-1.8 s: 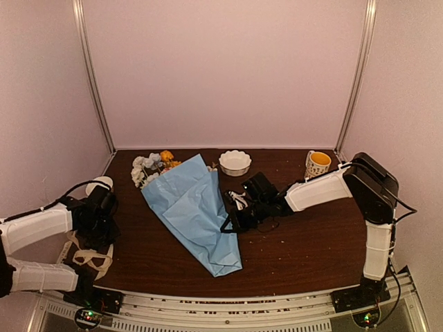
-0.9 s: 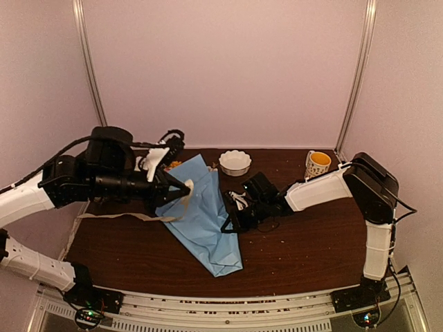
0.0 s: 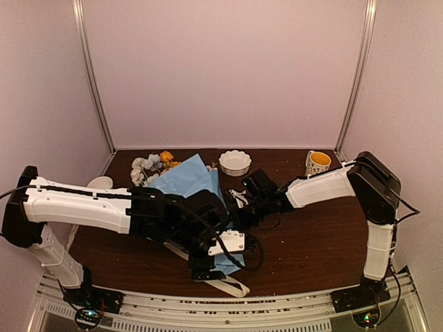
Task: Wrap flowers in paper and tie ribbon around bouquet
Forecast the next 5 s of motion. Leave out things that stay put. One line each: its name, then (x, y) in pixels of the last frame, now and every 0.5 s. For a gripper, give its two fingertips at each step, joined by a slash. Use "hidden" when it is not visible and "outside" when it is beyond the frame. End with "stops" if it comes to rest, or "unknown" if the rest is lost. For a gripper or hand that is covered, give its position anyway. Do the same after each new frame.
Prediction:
bouquet in blue paper: (195, 207) (195, 207) (195, 207) (196, 207) (197, 208) (197, 208) (197, 209) (197, 209) (199, 206) (204, 203) (205, 202)
cream printed ribbon: (170, 247) (165, 244) (165, 244) (165, 244) (165, 244) (165, 244) (165, 244) (165, 244) (167, 246) (172, 252) (176, 254)
robot's left gripper: (225, 243)/(224, 278) (159, 211)/(183, 216) (151, 226)/(175, 221) (163, 224)/(184, 216) (176, 220)/(176, 220) (176, 220)/(176, 220) (174, 219)/(174, 219) (174, 219)/(174, 219) (176, 213)/(176, 213) (180, 204)/(180, 204) (180, 199)/(180, 199)
robot's right gripper: (224, 229)/(224, 229) (223, 228)/(224, 228) (222, 228)/(223, 228) (222, 228)/(222, 228) (220, 226)/(224, 226) (236, 239)/(246, 231) (241, 289)/(249, 273) (238, 296)/(244, 282) (245, 279)/(245, 278) (260, 287)/(260, 286) (269, 279)/(269, 278)

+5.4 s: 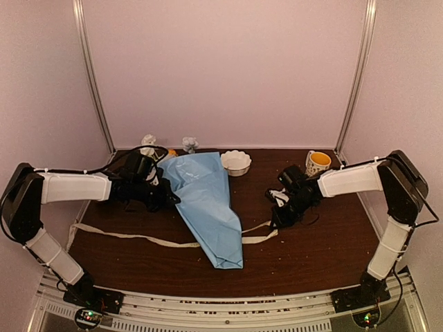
bouquet in blue paper: (205, 203) (204, 207) (204, 211) stops
cream printed ribbon: (173, 244) (203, 228) (209, 224) (189, 233) (177, 238) (176, 239) (175, 239) (174, 239) (174, 239) (174, 239) (179, 234)
robot's left gripper: (179, 201)/(179, 201) (181, 212)/(181, 212) (185, 222)/(185, 222) (186, 222)/(186, 222) (182, 223)/(188, 223) (161, 207)/(179, 205) (104, 236)/(120, 225) (85, 265)/(97, 246) (93, 260)/(99, 249) (99, 250)/(99, 250) (108, 213)/(108, 213)
robot's right gripper: (271, 227)/(272, 227) (303, 160)/(303, 160) (264, 145)/(265, 145) (199, 200)/(200, 200) (206, 230)/(207, 229) (208, 231)/(208, 230) (208, 232)/(208, 232) stops

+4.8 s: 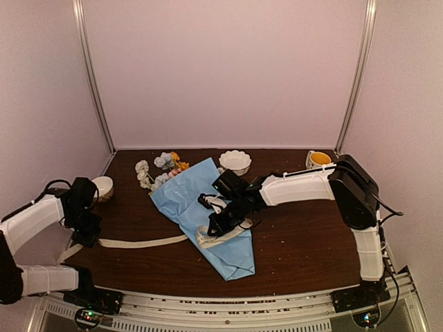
cream printed ribbon: (173, 239) (186, 228) (198, 217) (200, 219) stops
robot's left gripper: (96, 239)/(96, 239) (140, 182)/(140, 182) (202, 173)/(202, 173) (208, 183)/(208, 183) (208, 187)/(208, 187) (208, 189)/(208, 189) (206, 192)/(206, 192) (208, 190)/(208, 190) (208, 189)/(208, 189) (197, 198)/(206, 199) (197, 208)/(197, 208)
robot's right gripper: (210, 233)/(211, 233) (209, 226)/(209, 225) (202, 197)/(203, 197) (208, 205)/(213, 207) (210, 195)/(214, 197) (204, 193)/(207, 195) (201, 198)/(204, 199) (202, 206)/(206, 207) (200, 200)/(200, 200) (203, 204)/(203, 204) (204, 205)/(204, 206)

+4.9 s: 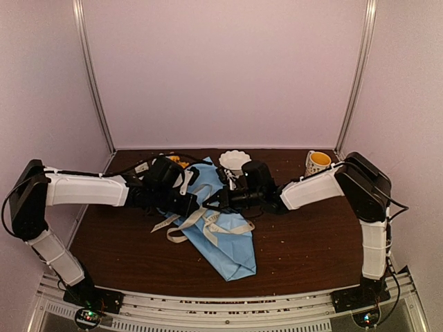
cream printed ribbon: (199, 222) (201, 224) (202, 229) (203, 230) (203, 231) (201, 228) (194, 219) (188, 220) (184, 226) stops
robot's left gripper: (198, 208)/(198, 208) (197, 215)/(197, 215) (198, 216)/(201, 217) (202, 217)/(210, 221) (206, 219)/(213, 223) (202, 216)/(202, 216) (180, 197)/(180, 197) (145, 199)/(145, 199) (115, 213)/(132, 211) (216, 206)/(223, 219) (223, 227)/(224, 237)
robot's right gripper: (204, 205)/(204, 205) (205, 207)/(206, 207) (214, 218)/(214, 218) (216, 224)/(216, 224) (216, 225)/(216, 225) (218, 224)/(218, 224) (222, 228)/(222, 228) stops

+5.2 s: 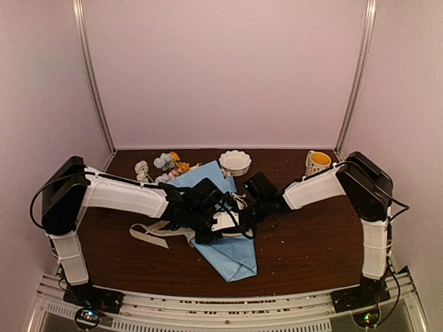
robot's left gripper: (221, 232)/(221, 237) (218, 231)/(218, 232) (220, 225)/(220, 225) (217, 222)/(217, 222) (216, 221)/(216, 221) (216, 221)/(216, 222) (215, 222)/(215, 222) (215, 223)/(215, 223) (223, 228)/(223, 228) (212, 225)/(212, 225) (214, 229)/(214, 229)
robot's right gripper: (222, 232)/(222, 232) (224, 230)/(227, 231) (222, 234)/(224, 234) (229, 237)/(231, 237) (242, 226)/(245, 226) (229, 232)/(234, 232) (222, 233)/(229, 232) (228, 235)/(228, 235) (242, 238)/(243, 237) (266, 242)/(269, 241) (223, 253)/(224, 242)

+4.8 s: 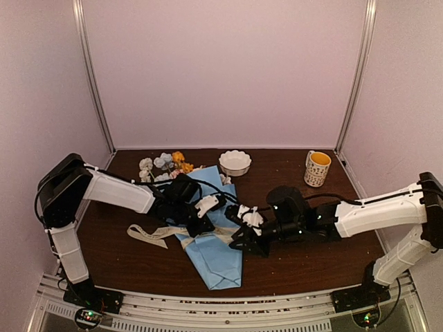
cream printed ribbon: (183, 232) (183, 232) (183, 232) (183, 233) (186, 239) (190, 241) (194, 240) (196, 237) stops
robot's left gripper: (213, 229)/(213, 229) (213, 229)/(213, 229) (212, 230)/(212, 230) (212, 230)/(212, 230) (226, 235)/(226, 235) (230, 234)/(230, 234) (228, 230)/(228, 230) (215, 230)/(215, 230) (210, 228)/(210, 228) (206, 221)/(213, 230) (180, 202)/(198, 214)
robot's right gripper: (231, 245)/(233, 238) (213, 244)/(214, 232) (216, 243)/(215, 234) (217, 235)/(217, 235) (229, 242)/(229, 242) (243, 239)/(243, 239) (258, 234)/(258, 234) (278, 223)/(279, 223) (287, 217)/(293, 218) (264, 238)/(275, 233) (258, 232)/(268, 225)

